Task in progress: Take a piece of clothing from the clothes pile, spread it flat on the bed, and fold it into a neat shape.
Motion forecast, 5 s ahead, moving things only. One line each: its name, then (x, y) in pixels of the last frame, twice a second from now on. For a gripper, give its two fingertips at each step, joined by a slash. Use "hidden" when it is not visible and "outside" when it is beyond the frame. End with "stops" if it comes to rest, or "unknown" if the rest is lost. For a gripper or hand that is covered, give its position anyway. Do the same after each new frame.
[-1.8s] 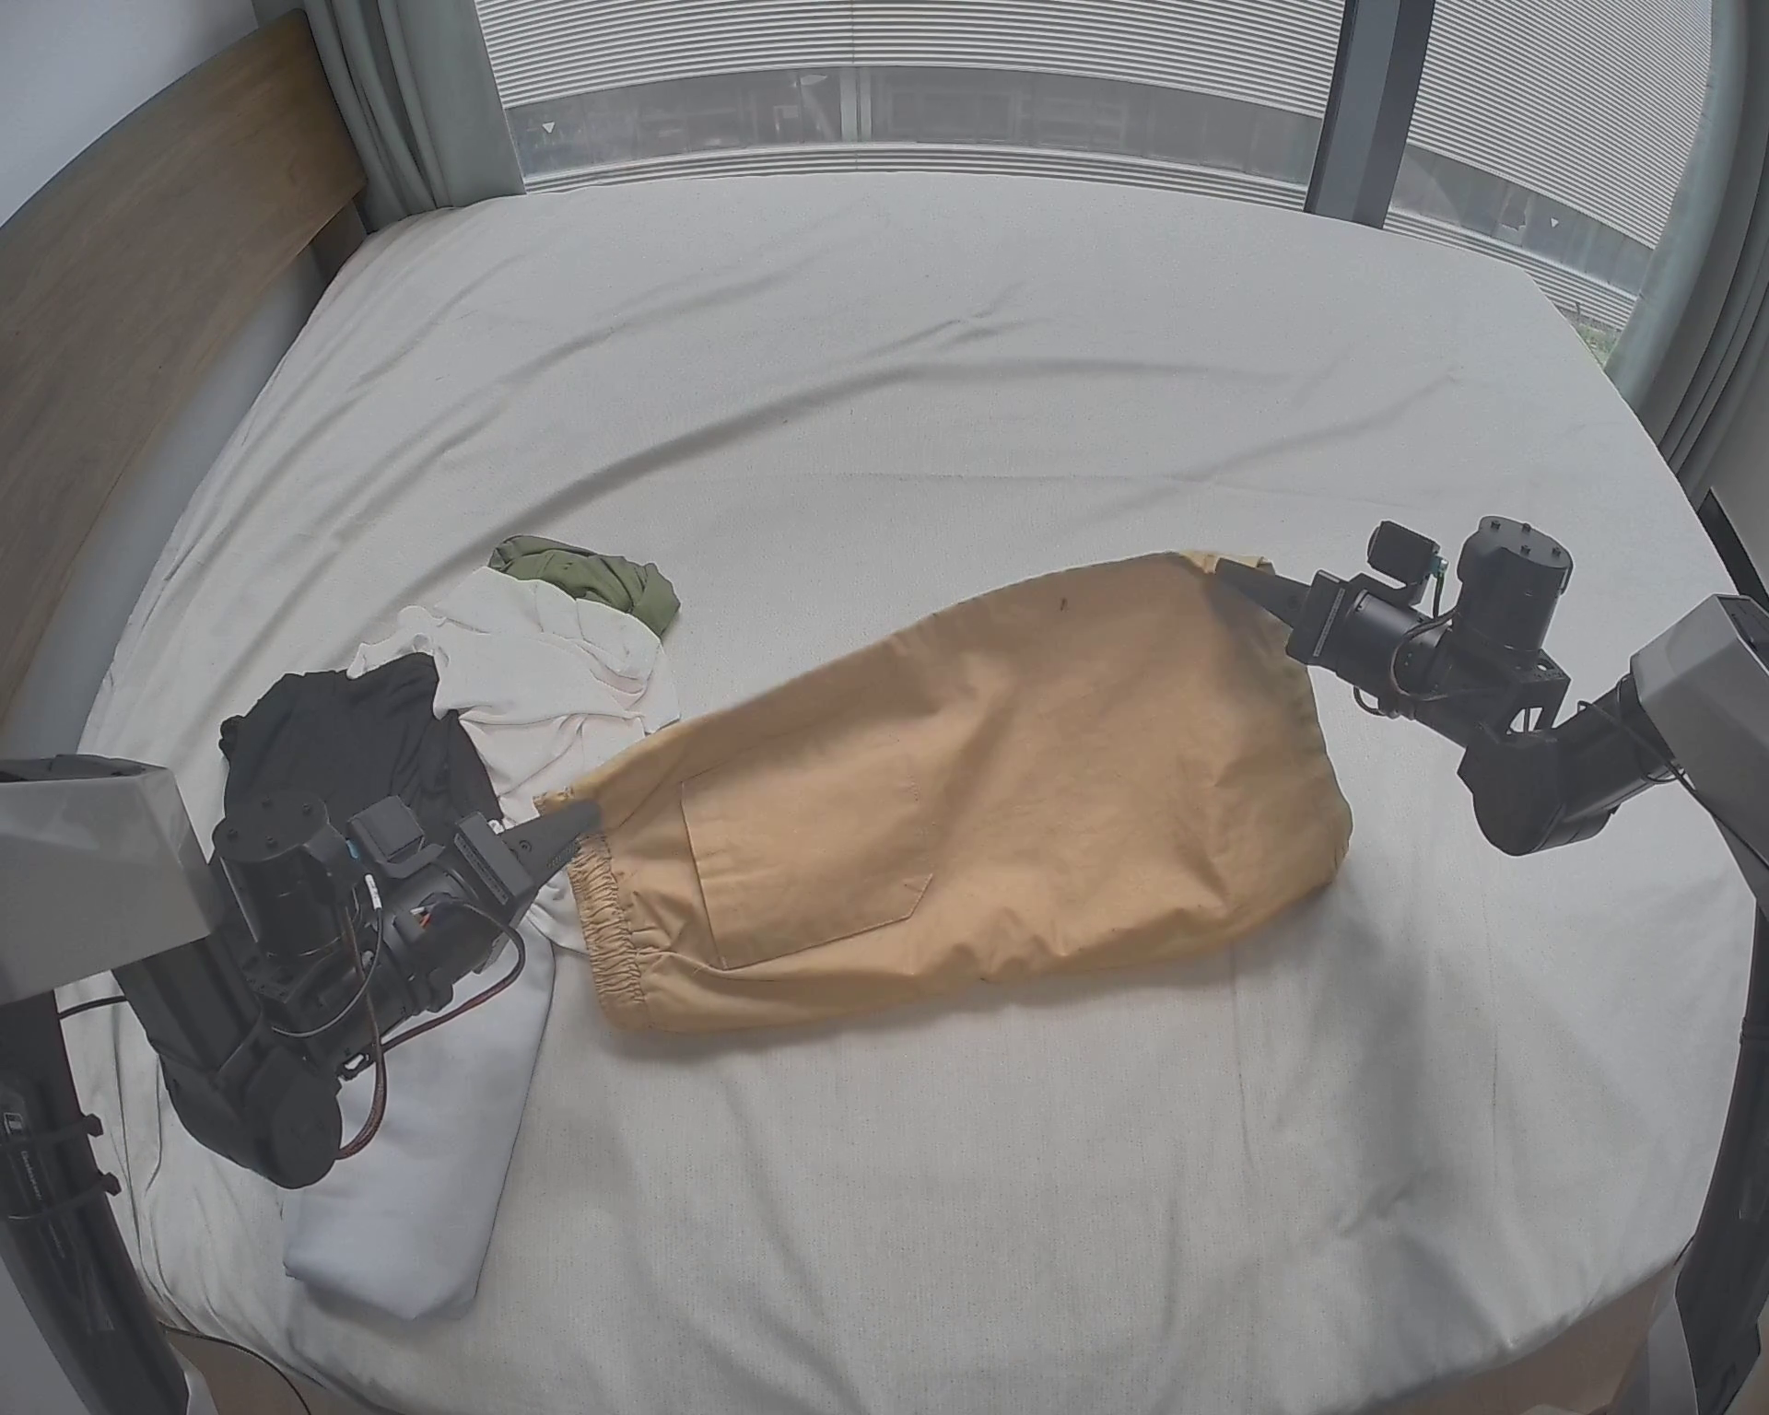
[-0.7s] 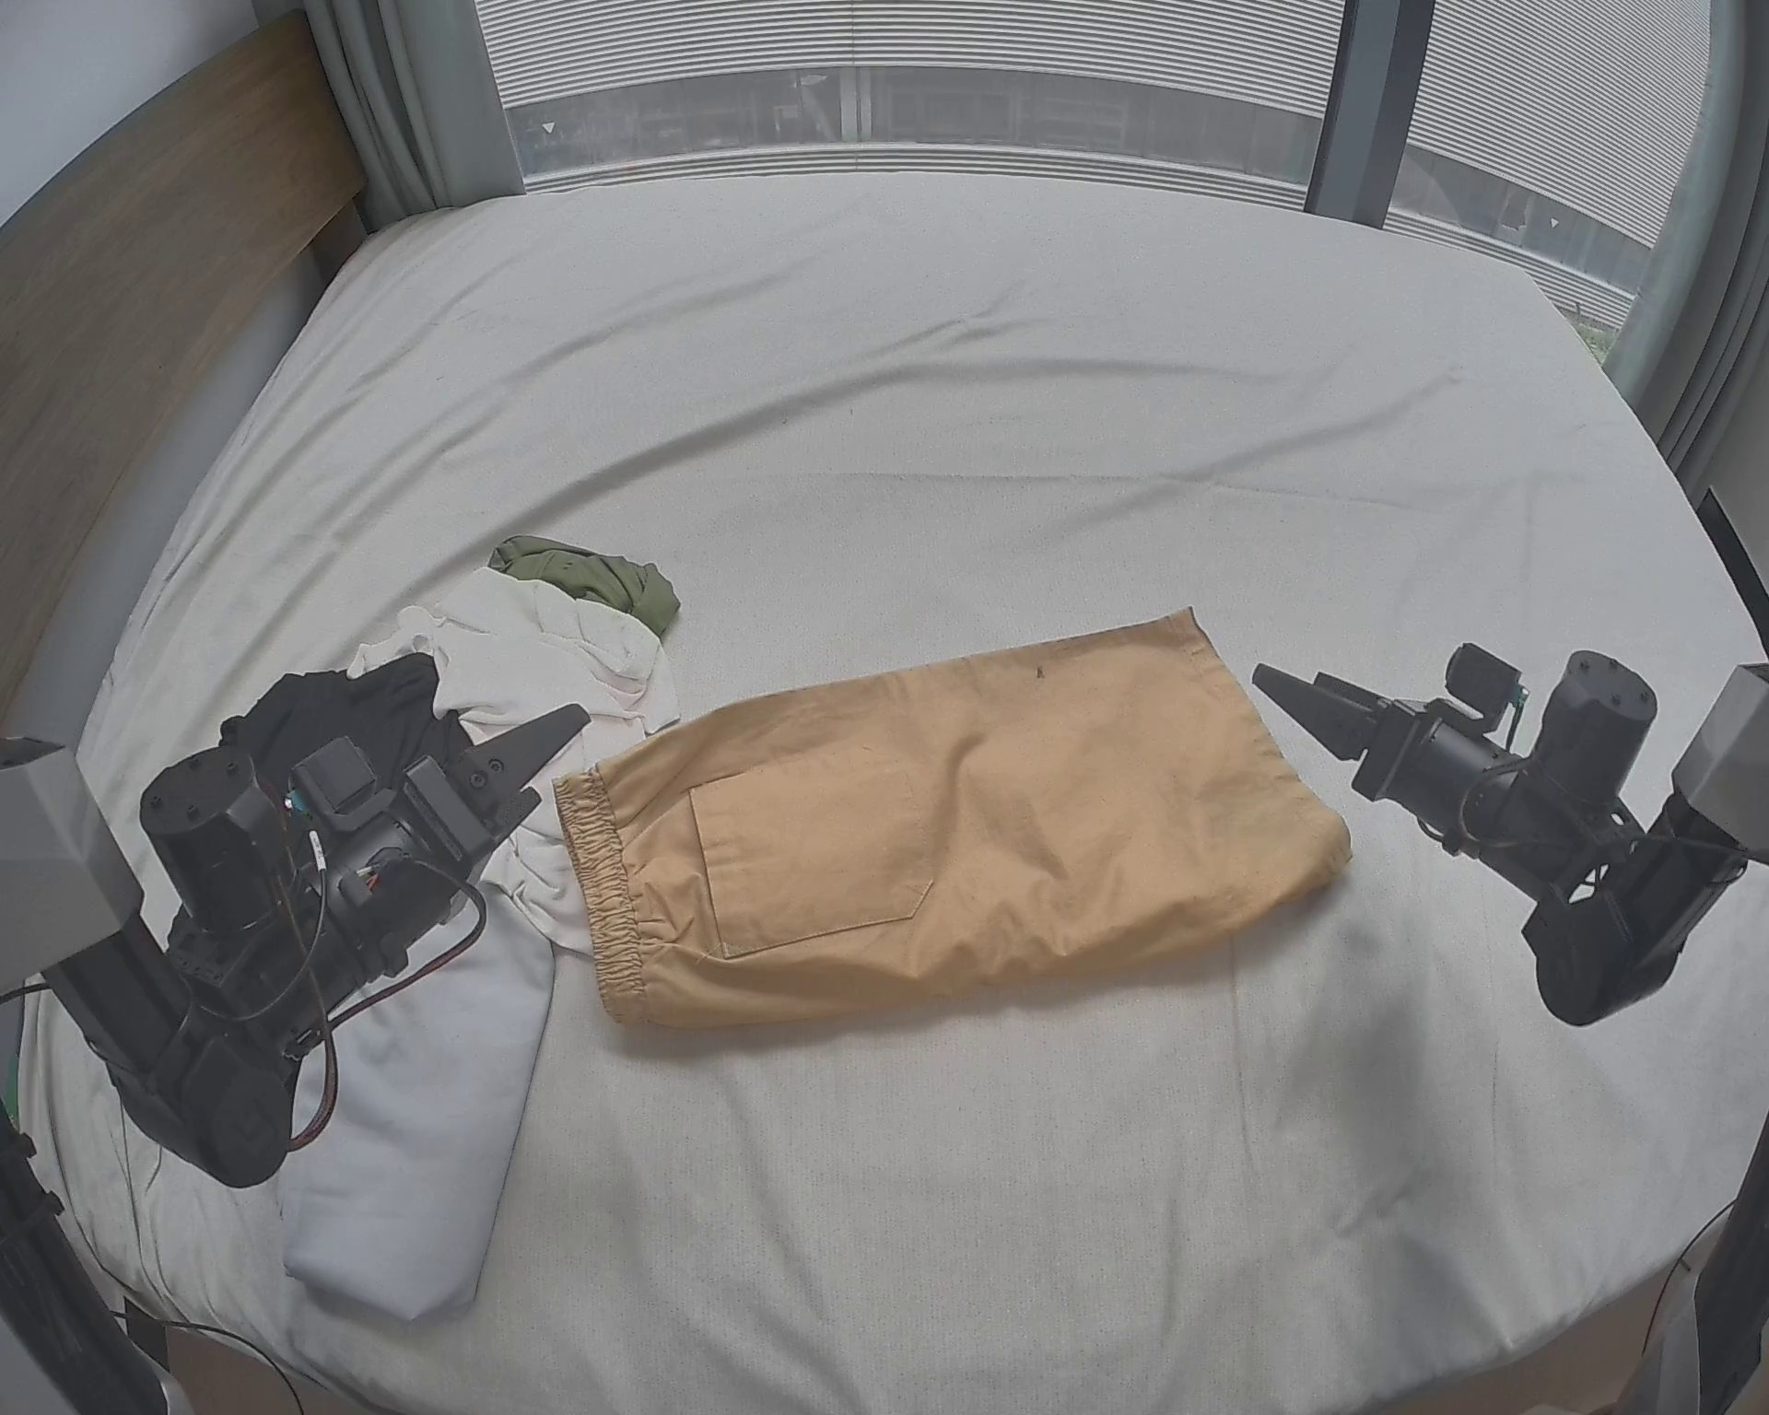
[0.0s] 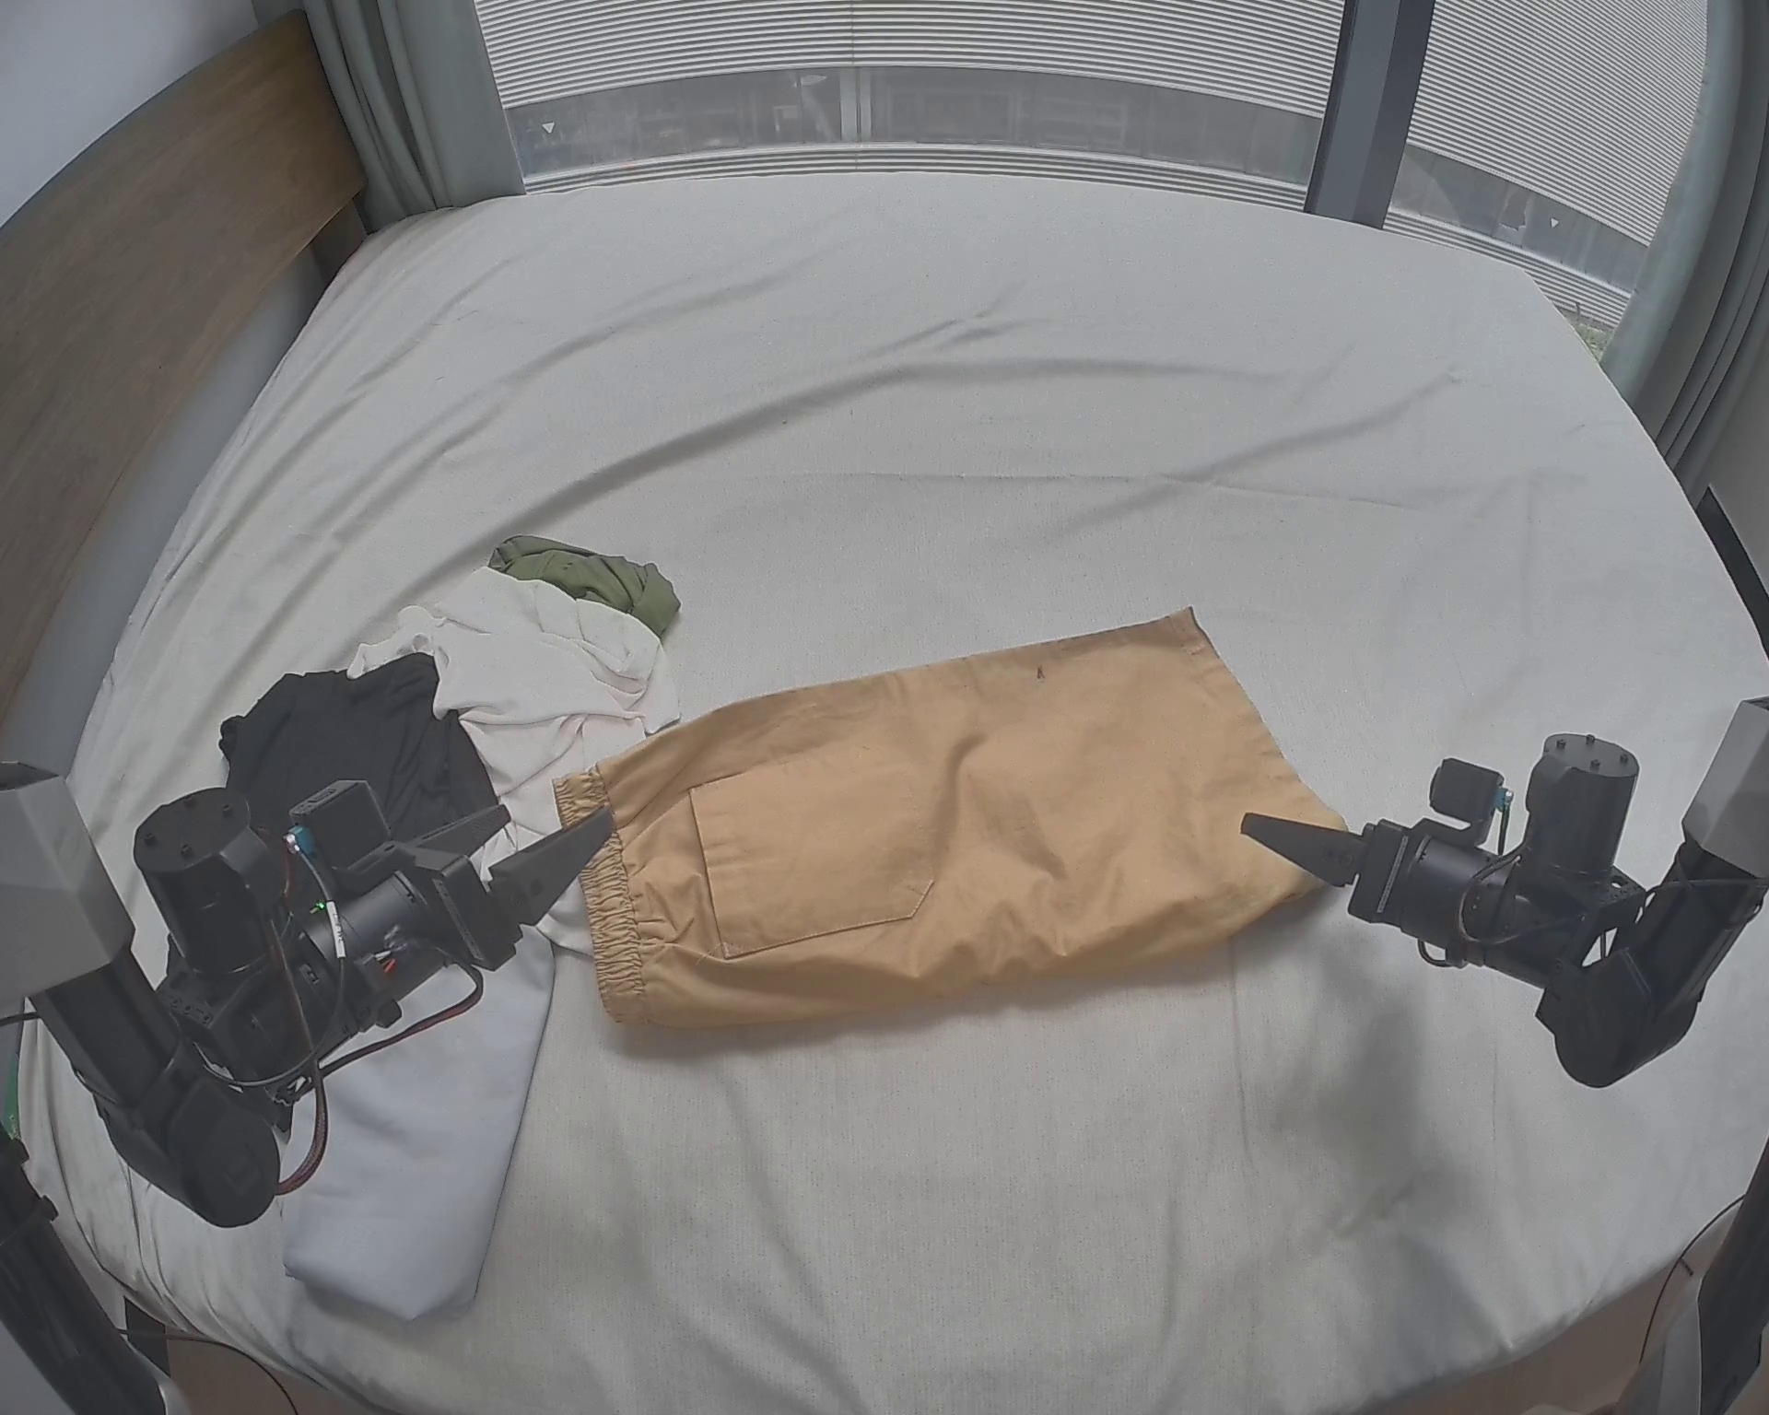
tan shorts: (959, 832) (959, 832) (959, 832) (959, 832) (959, 832) (959, 832) (959, 832) (967, 846) (998, 891) (1028, 936) (1067, 1000)
robot's left gripper: (506, 813)/(604, 820) (508, 820)/(607, 828) (509, 830)/(608, 837) (512, 837)/(610, 843) (512, 833)/(610, 840) (511, 832)/(609, 838) (513, 835)/(610, 841) (515, 843)/(613, 849) stops
robot's right gripper: (1250, 818)/(1311, 833) (1243, 871)/(1306, 890) (1227, 891)/(1293, 912) (1210, 860)/(1273, 889) (1167, 856)/(1233, 881) (1163, 850)/(1230, 878) (1195, 868)/(1205, 872) (1207, 910)/(1211, 910) (1251, 963)/(1256, 962) (1288, 1033)/(1293, 1032) (1328, 1125)/(1333, 1123)

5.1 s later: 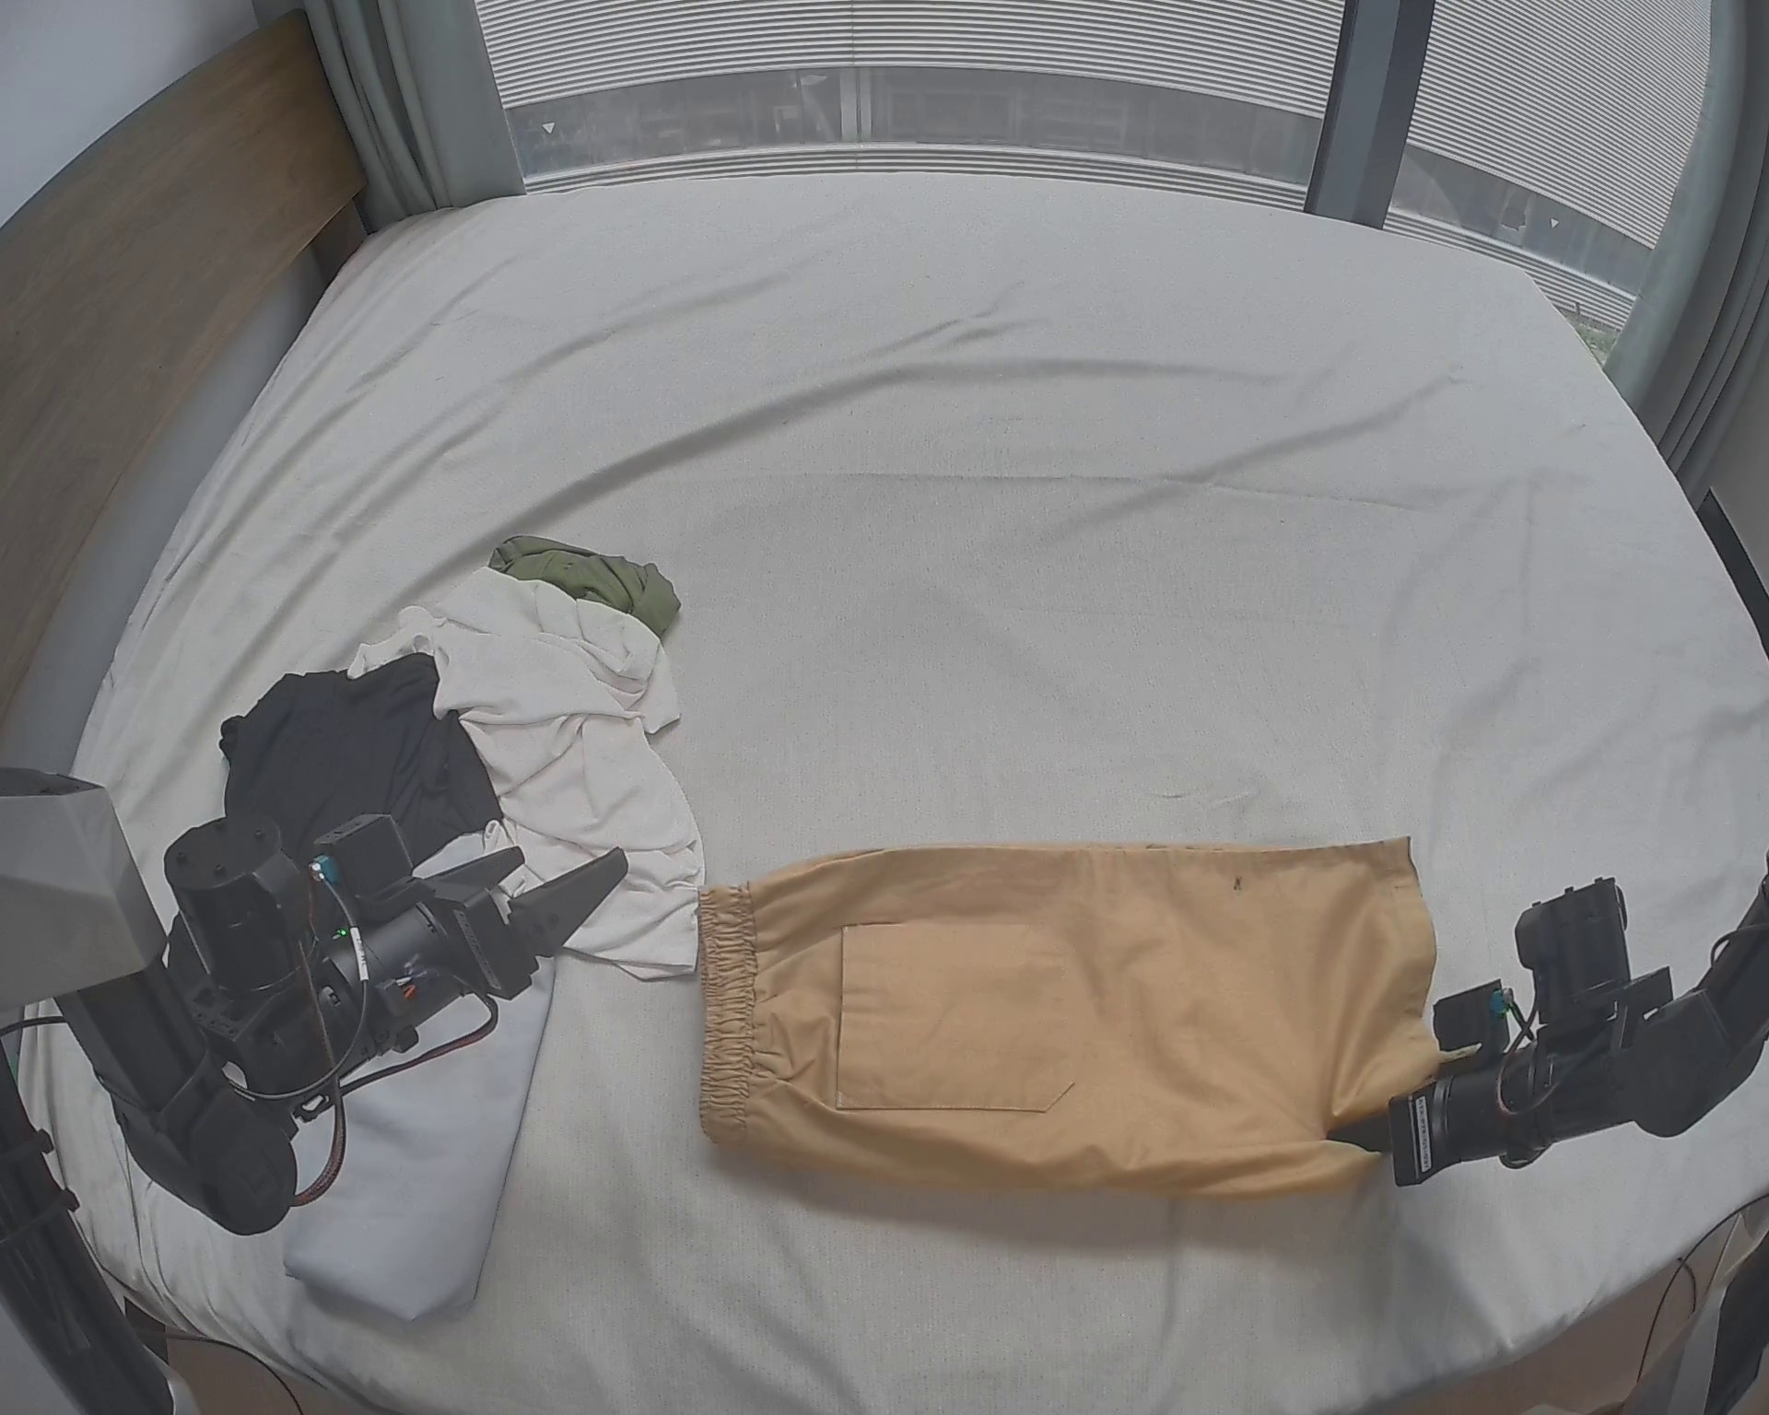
tan shorts: (1075, 1014) (1102, 1044) (1106, 1052) stops
robot's left gripper: (520, 852)/(618, 859) (520, 853)/(618, 860) (520, 853)/(618, 860) (522, 856)/(620, 863) (524, 860)/(622, 867) (541, 886)/(641, 895) (562, 915)/(662, 929) (616, 994)/(717, 1009) (677, 1053)/(776, 1058) (717, 1084)/(814, 1079) (744, 1089)/(842, 1081)
robot's right gripper: (1340, 1134)/(1346, 1132) (1361, 1160)/(1367, 1158) (1356, 1162)/(1376, 1151) (1297, 1245)/(1381, 1183) (1283, 1303)/(1361, 1204) (1319, 1242)/(1399, 1143) (1395, 1156)/(1474, 1068) (1396, 1004)/(1472, 939) (1374, 909)/(1446, 871) (1355, 921)/(1428, 881) (1349, 906)/(1422, 864)

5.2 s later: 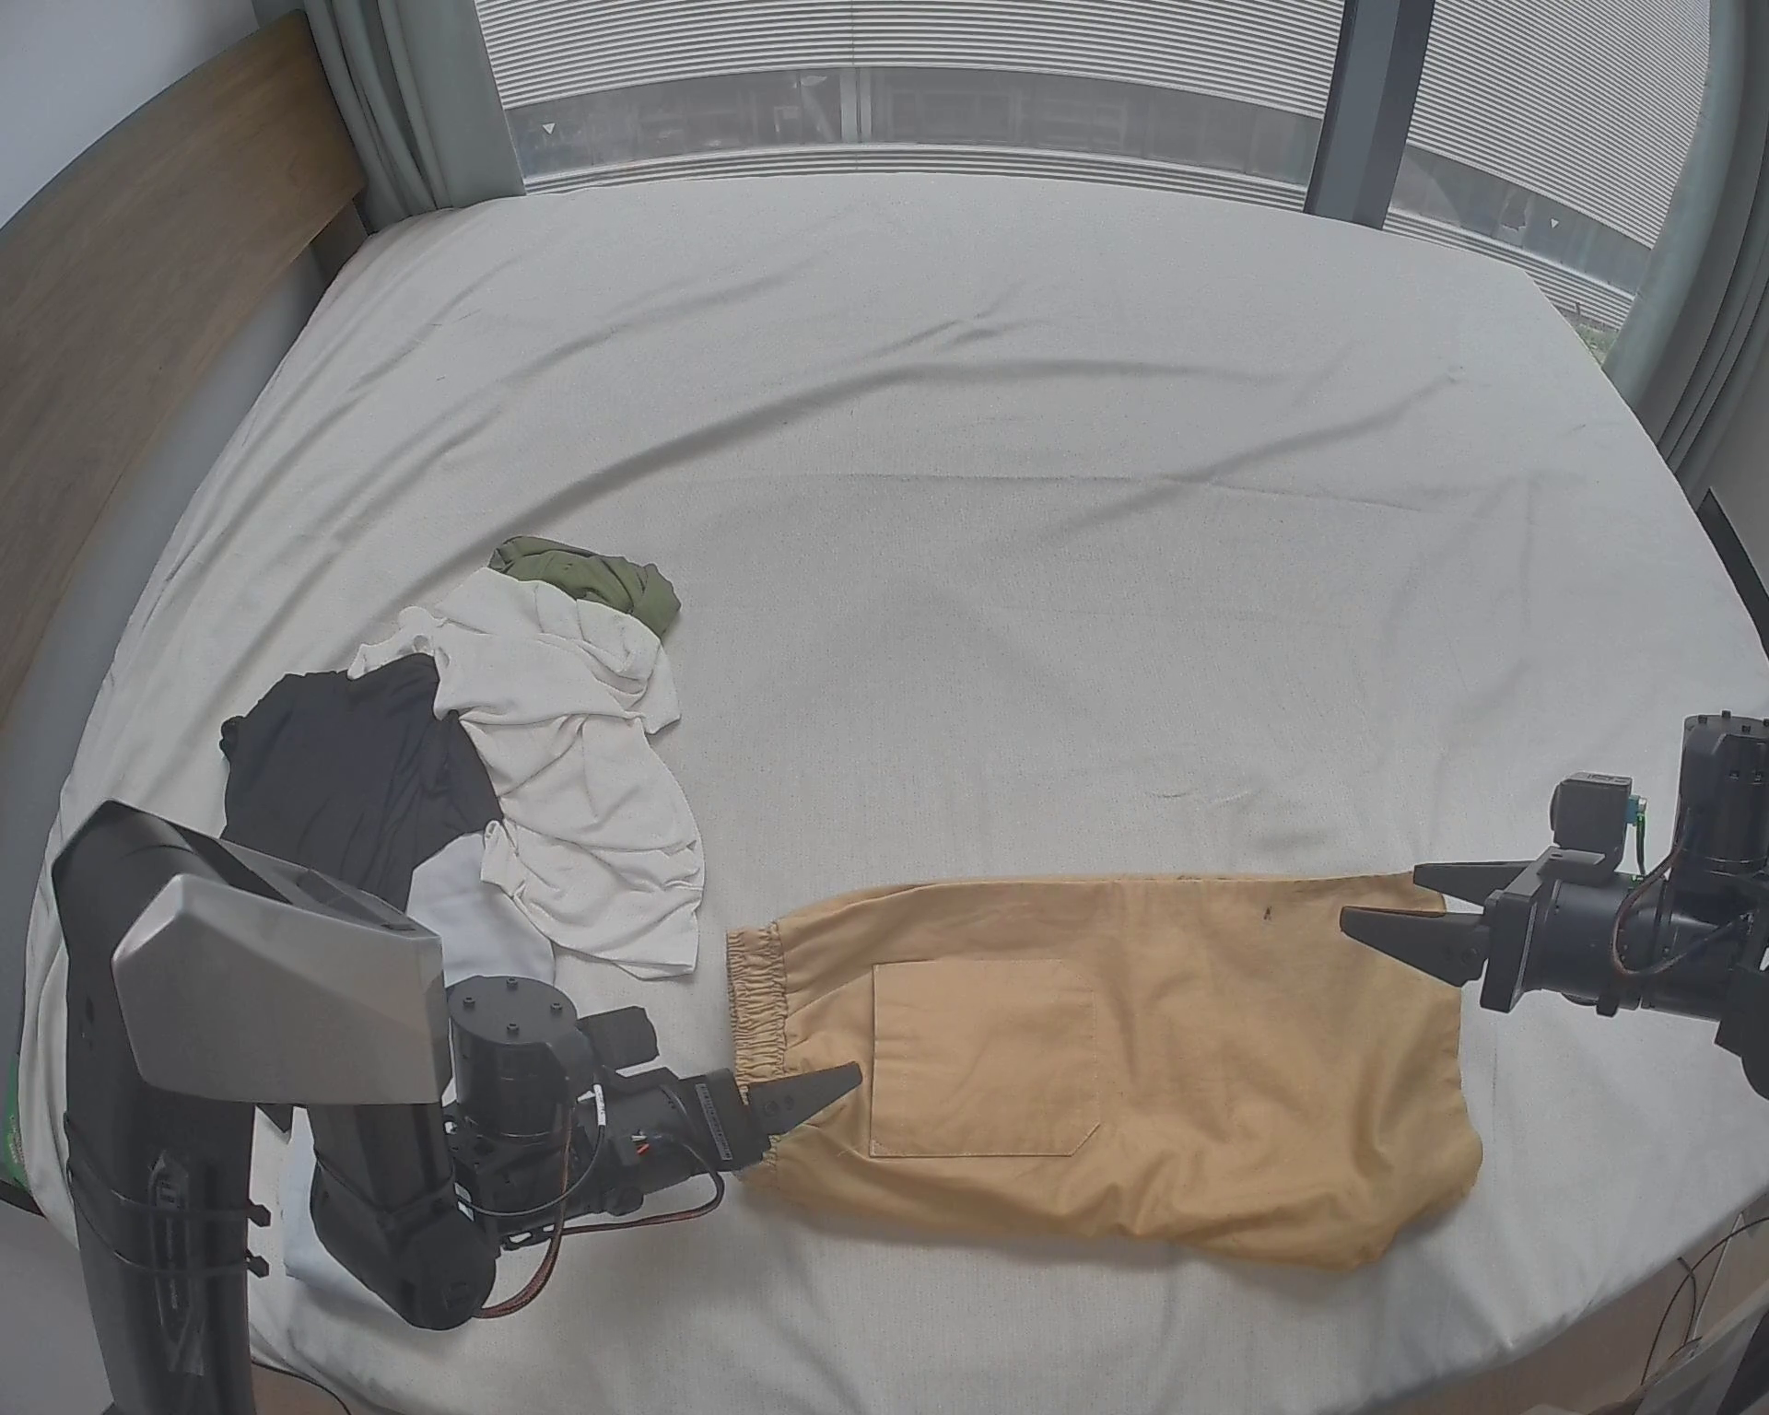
tan shorts: (1114, 1061) (1114, 1061) (1096, 1068) (1078, 1075) (1053, 1081) (998, 1084) (952, 1085) (948, 1086) (983, 1088) (1027, 1084) (1077, 1082)
robot's left gripper: (763, 1086)/(856, 1067) (803, 1072)/(892, 1043) (828, 1055)/(854, 1041) (797, 1075)/(808, 1069) (725, 1068)/(736, 1062) (657, 1058)/(666, 1051) (606, 1044)/(614, 1036) (627, 1054)/(636, 1047) (737, 1058)/(747, 1053) (852, 1023)/(864, 1019) (966, 1004)/(979, 1000)
robot's right gripper: (1347, 907)/(1420, 864) (1342, 910)/(1415, 866) (1339, 915)/(1412, 869) (1333, 925)/(1406, 879) (1327, 931)/(1401, 887) (1316, 942)/(1391, 894) stops

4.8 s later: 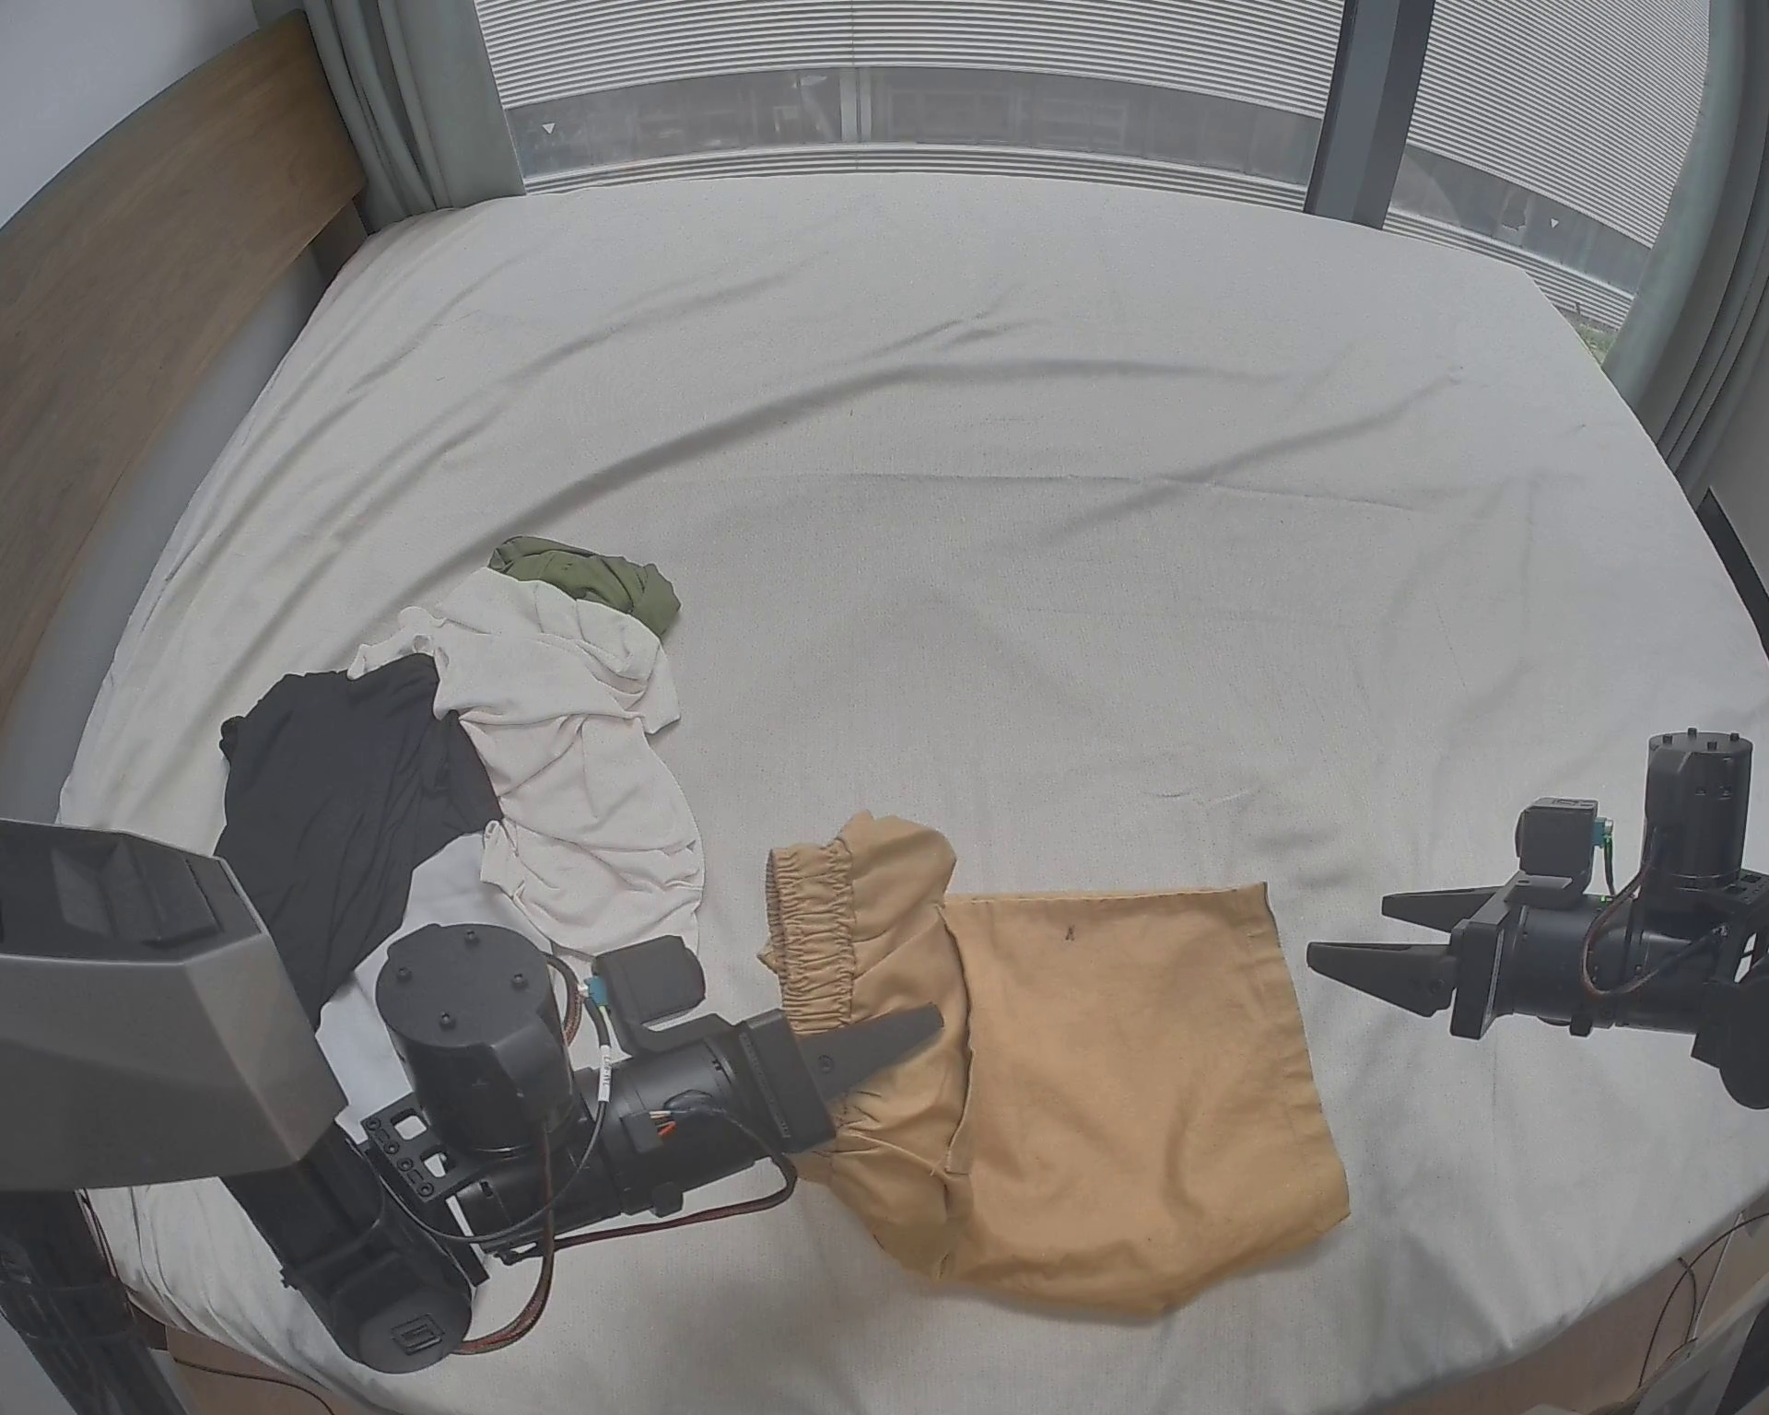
tan shorts: (1059, 1081) (1106, 1083) (1119, 1089) (1129, 1089) (1129, 1093) stops
robot's left gripper: (928, 1017)/(940, 1013) (1038, 1027)/(1052, 1024) (1118, 1028)/(1133, 1024) (1183, 1041)/(1199, 1038) (1180, 1063)/(1195, 1060) (1137, 1053)/(1257, 1027) (1116, 1039)/(1237, 1012) (985, 983)/(1106, 956) (719, 914)/(823, 900) (622, 955)/(729, 986) (578, 971)/(689, 1049)
robot's right gripper: (1314, 942)/(1389, 895) (1317, 936)/(1391, 889) (1320, 929)/(1394, 883) (1321, 925)/(1395, 879) (1319, 915)/(1393, 867) (1319, 916)/(1393, 868) (1320, 915)/(1394, 868) (1318, 921)/(1392, 872) (1314, 938)/(1388, 887) (1323, 966)/(1399, 916) (1335, 990)/(1411, 940)

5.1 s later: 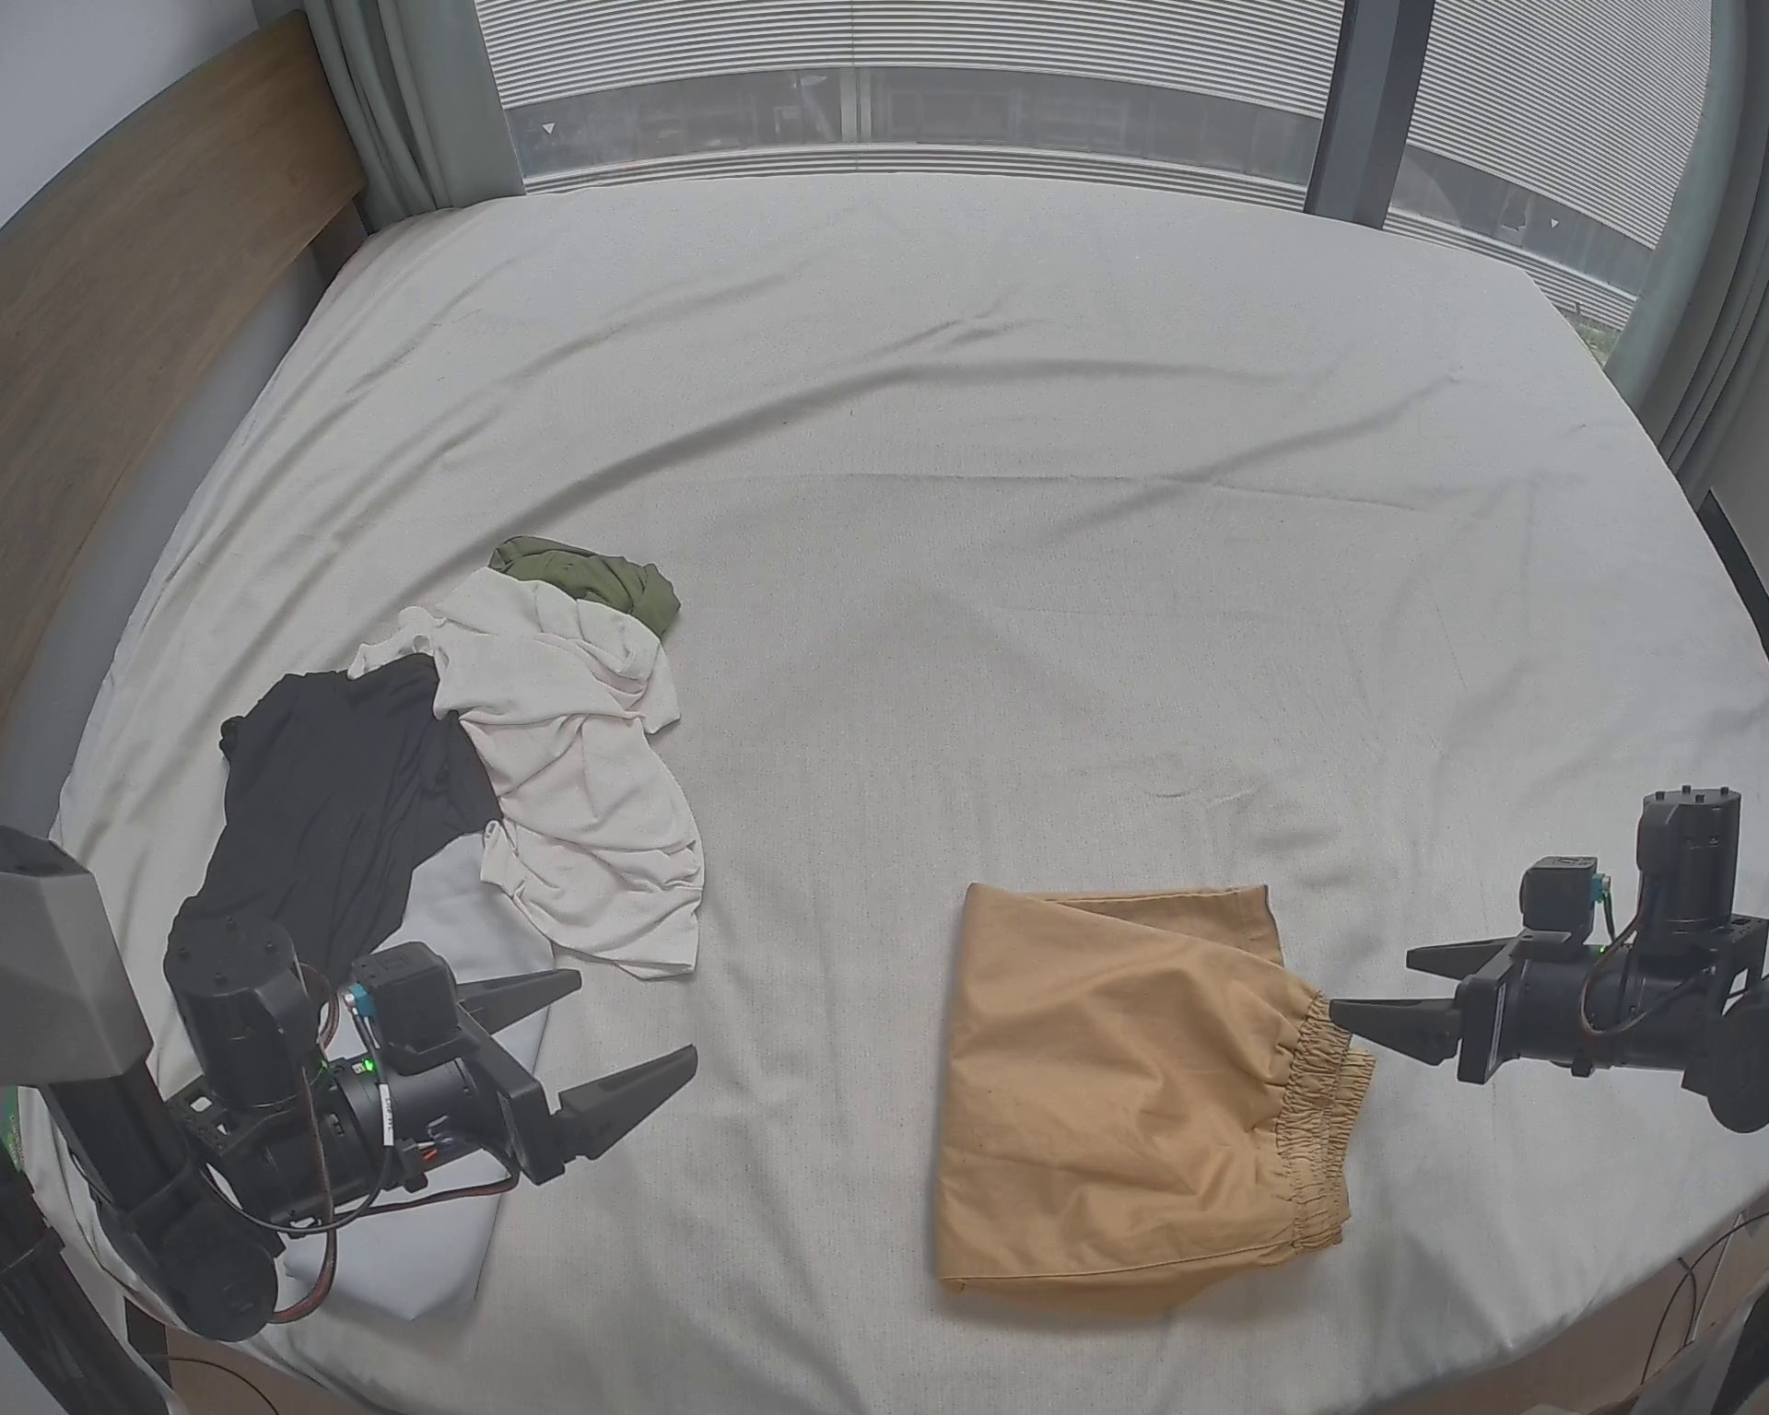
tan shorts: (1142, 1097) (1142, 1097) (1142, 1097) (1142, 1097) (1142, 1098) (1140, 1100) (1136, 1100) (1136, 1100) (1128, 1092) (1124, 1077) (1097, 1035)
robot's left gripper: (578, 981)/(688, 1059) (574, 1000)/(683, 1077) (577, 1011)/(685, 1088) (580, 1019)/(688, 1096) stops
robot's right gripper: (1336, 1005)/(1412, 955) (1333, 1106)/(1410, 1043) (1331, 1175)/(1406, 1111) (1293, 1205)/(1364, 1144) (1259, 1220)/(1328, 1156) (1221, 1187)/(1293, 1134) (1194, 1189)/(1263, 1139) (1220, 1169)/(1232, 1160) (1204, 1156)/(1211, 1144) (1202, 1115)/(1206, 1102) (1157, 1002)/(1162, 991)

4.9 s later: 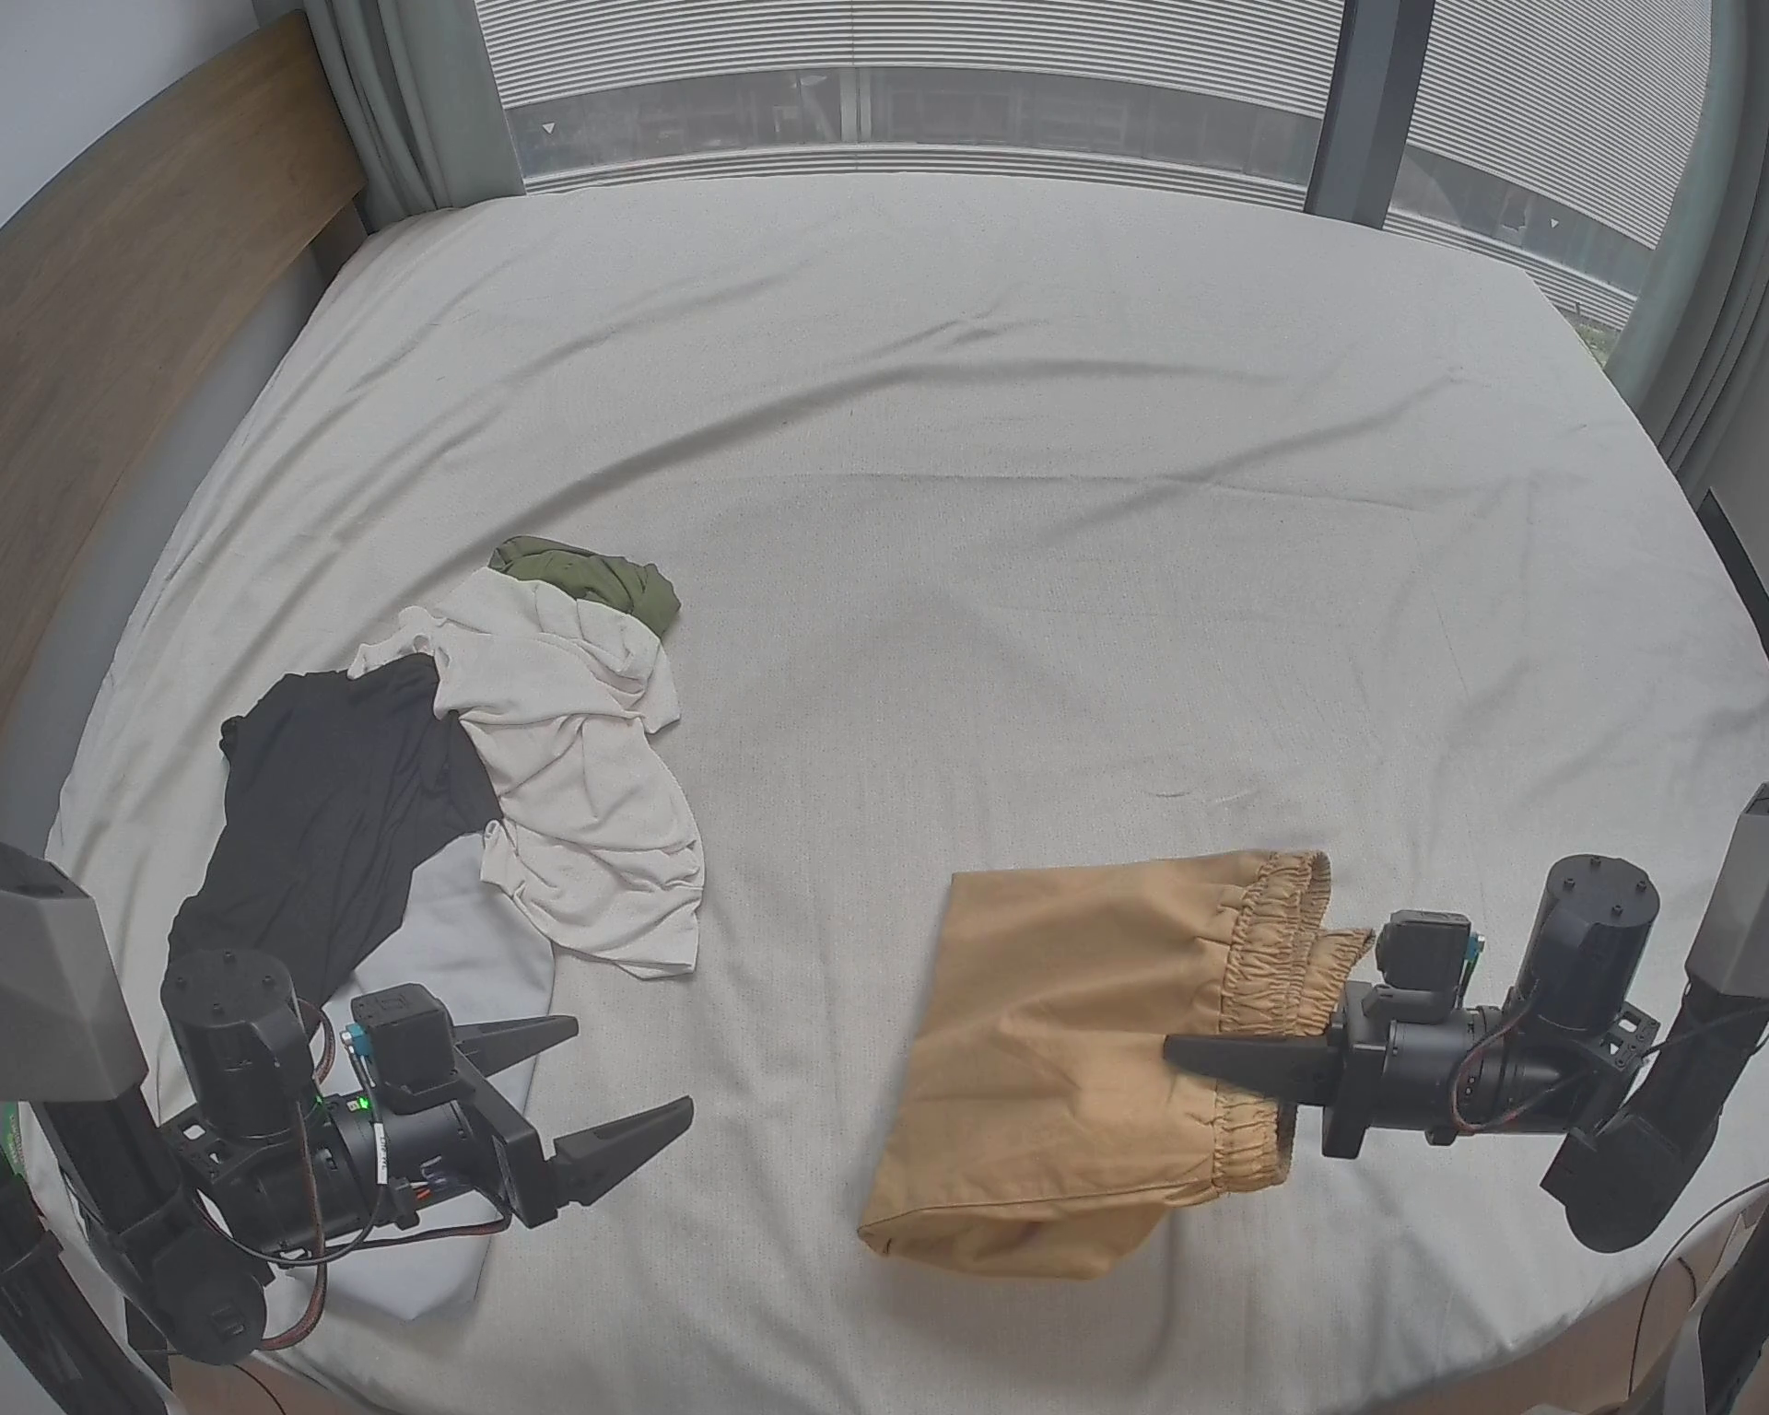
tan shorts: (1100, 1053) (1086, 964) (1069, 858) (1049, 742) (1027, 641) (1005, 569) (995, 534) (996, 571) (998, 652) stops
robot's right gripper: (1167, 1025)/(1173, 1015) (1145, 910)/(1150, 902) (1118, 768)/(1124, 766) (1093, 635)/(1100, 639) (1080, 510)/(1089, 518) (1058, 478)/(1068, 487) (1047, 408)/(1058, 417) (1028, 539)/(1040, 546) (1036, 680)/(1050, 685) (1017, 737)/(1095, 760) (1111, 805)/(1194, 817)

